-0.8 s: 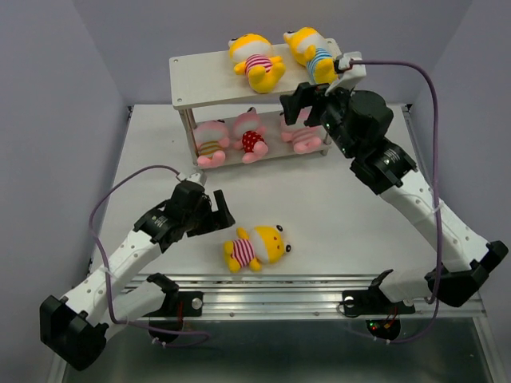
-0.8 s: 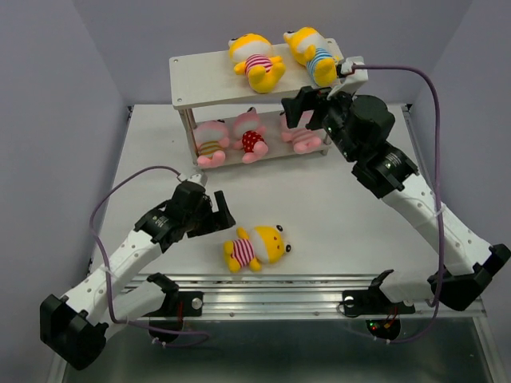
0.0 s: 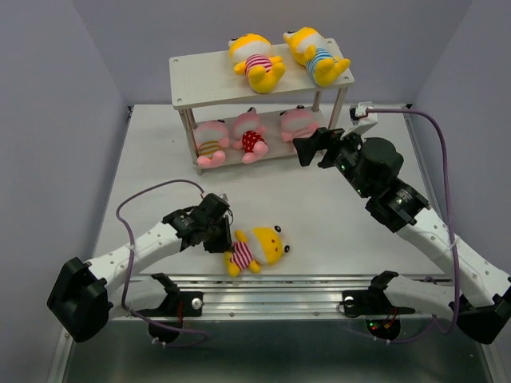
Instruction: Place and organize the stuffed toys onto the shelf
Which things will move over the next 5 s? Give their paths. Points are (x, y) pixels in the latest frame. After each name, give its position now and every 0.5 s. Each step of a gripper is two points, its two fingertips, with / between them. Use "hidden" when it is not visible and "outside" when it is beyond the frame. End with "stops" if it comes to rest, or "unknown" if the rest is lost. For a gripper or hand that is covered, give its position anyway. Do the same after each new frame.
yellow plush toy with pink-striped shirt: (258, 248) (264, 235) (268, 153) (213, 91) (177, 61) (183, 61) (197, 66) stops
robot's left gripper: (229, 250)/(233, 249) (242, 237)/(242, 237) (242, 165)/(242, 165) (196, 100)/(196, 100) (154, 79)/(154, 79) (173, 77)/(173, 77) (188, 78)/(188, 78) (186, 89)/(192, 68) (189, 96)/(199, 69) (184, 119)/(202, 100) (163, 160)/(182, 140)
robot's right gripper: (295, 137)/(323, 133) (317, 156)/(345, 160) (332, 172)/(361, 180) (333, 173)/(362, 181) (332, 173)/(361, 181) (332, 177)/(362, 185) (331, 178)/(361, 185) (331, 178)/(360, 186) (329, 180)/(358, 187) (325, 180)/(353, 187) (324, 180)/(352, 188)

